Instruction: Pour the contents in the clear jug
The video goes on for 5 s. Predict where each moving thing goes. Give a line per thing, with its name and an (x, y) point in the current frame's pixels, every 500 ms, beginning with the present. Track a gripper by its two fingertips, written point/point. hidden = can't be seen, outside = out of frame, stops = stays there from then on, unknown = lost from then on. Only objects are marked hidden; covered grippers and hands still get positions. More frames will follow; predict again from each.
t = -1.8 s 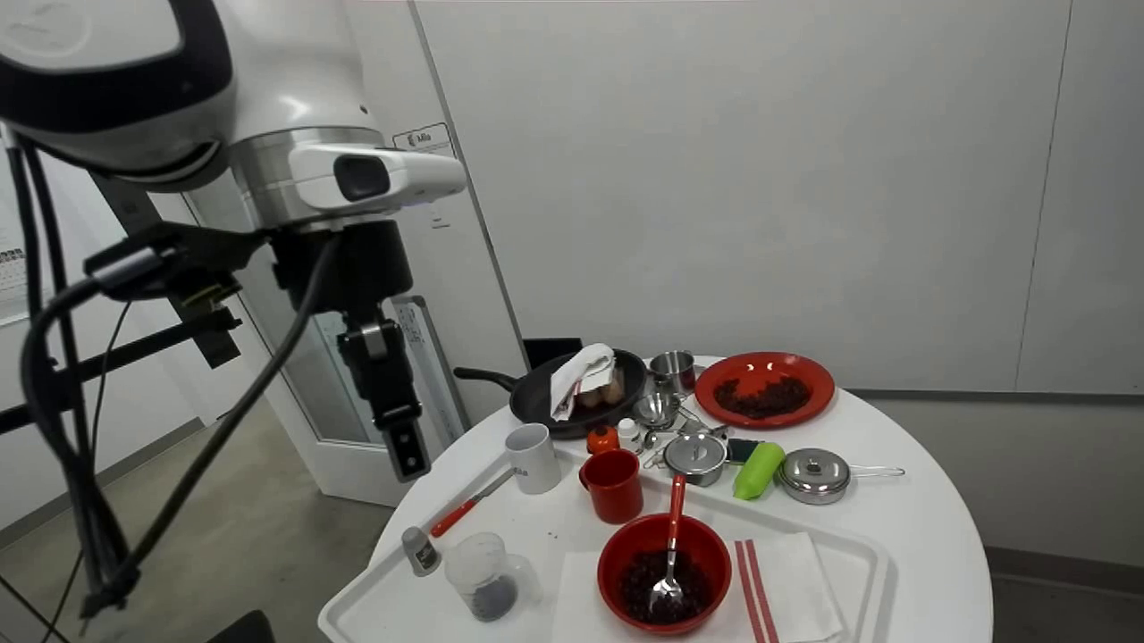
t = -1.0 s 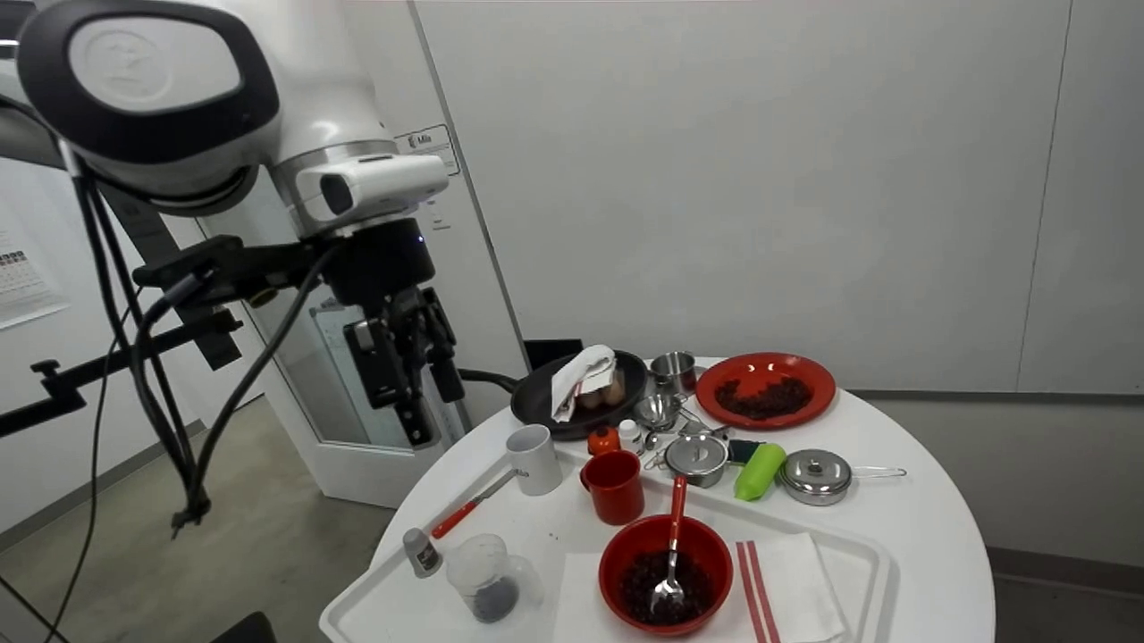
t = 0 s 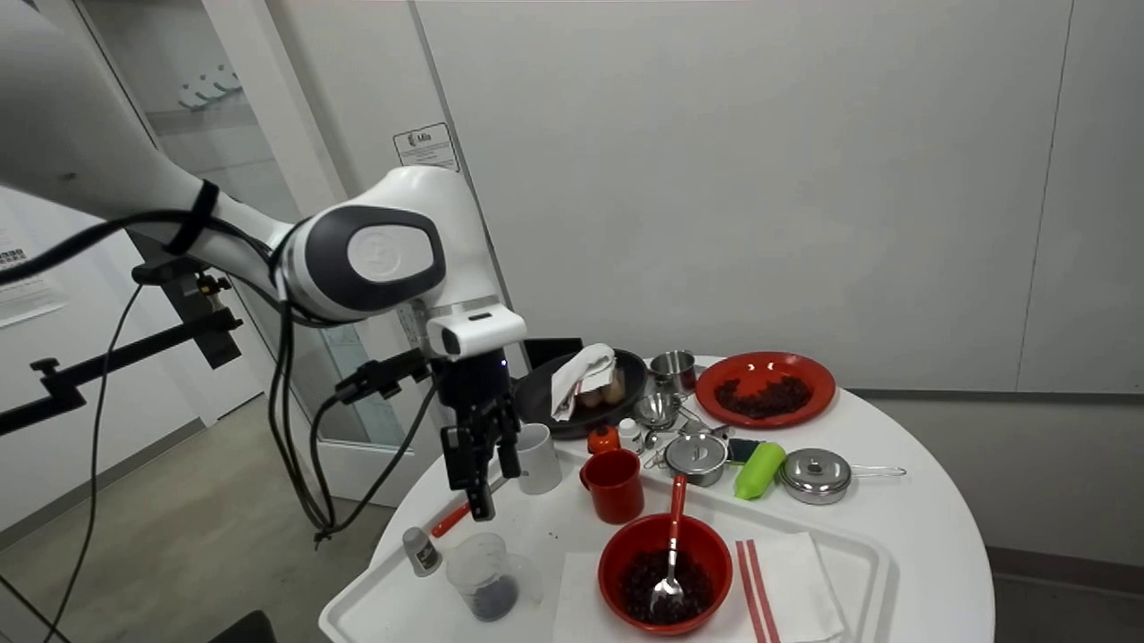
gripper: (488, 519)/(514, 479) (491, 533)/(512, 496) (483, 540)/(512, 503) (461, 547)/(500, 512) (466, 578)/(503, 543) (489, 587)/(519, 552) (508, 583)/(543, 547) (518, 584)/(550, 549) (516, 590)/(545, 555) (505, 599)/(529, 573) (508, 595)/(518, 584)

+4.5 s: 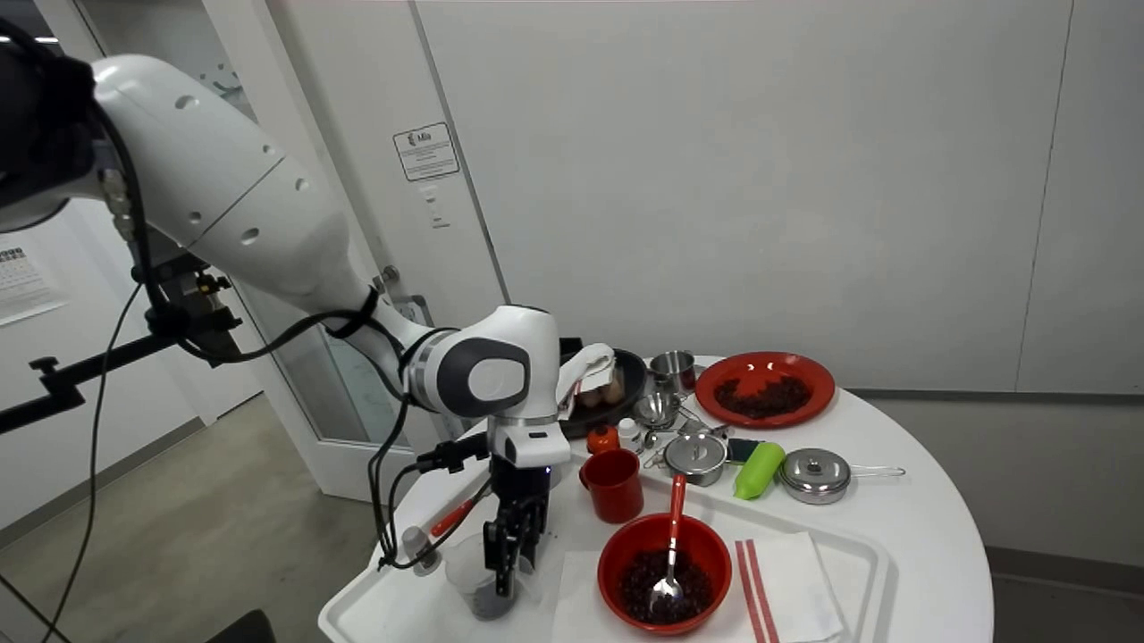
clear plastic jug: (484, 577) (487, 571) (493, 563) (520, 540) (547, 516) (580, 539) (613, 557) (631, 557) (634, 533) (652, 524) (673, 515)
gripper: (506, 599)/(528, 575) (507, 595)/(517, 584) (514, 589)/(525, 578) (533, 566)/(544, 556) (570, 526)/(582, 518) (588, 523)/(605, 516) (611, 555)/(635, 549) (609, 533)/(637, 530) (602, 497)/(628, 494) (619, 483)/(645, 479) (636, 475)/(662, 468)

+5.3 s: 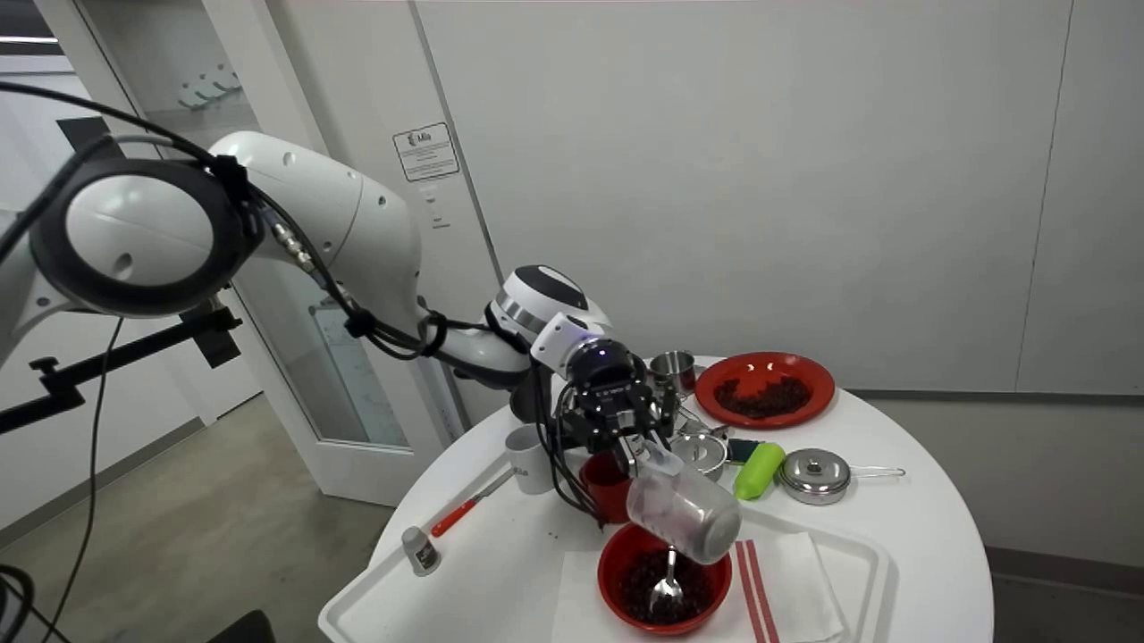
clear plastic jug: (681, 507) (684, 497) (686, 482) (688, 469) (690, 455) (688, 449) (679, 468) (657, 508) (632, 497) (605, 481) (564, 475)
gripper: (639, 469)/(665, 462) (635, 457)/(662, 449) (635, 440)/(661, 431) (634, 427)/(660, 418) (633, 414)/(659, 405) (631, 407)/(656, 397) (632, 424)/(657, 417) (631, 465)/(654, 462) (630, 476)/(650, 476) (612, 447)/(627, 448) (589, 448)/(598, 449)

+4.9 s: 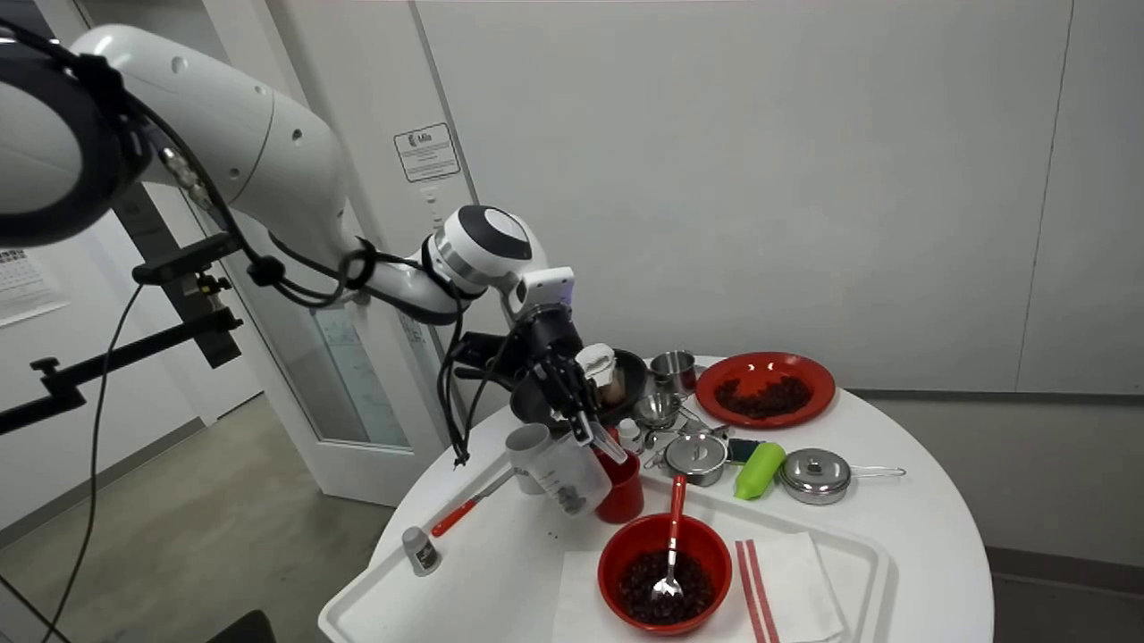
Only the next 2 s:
clear plastic jug: (570, 470) (527, 507) (512, 526) (500, 545) (490, 561)
gripper: (591, 444)/(601, 446) (564, 488)/(568, 488) (521, 521)/(523, 519) (521, 546)/(523, 543) (524, 557)/(528, 550)

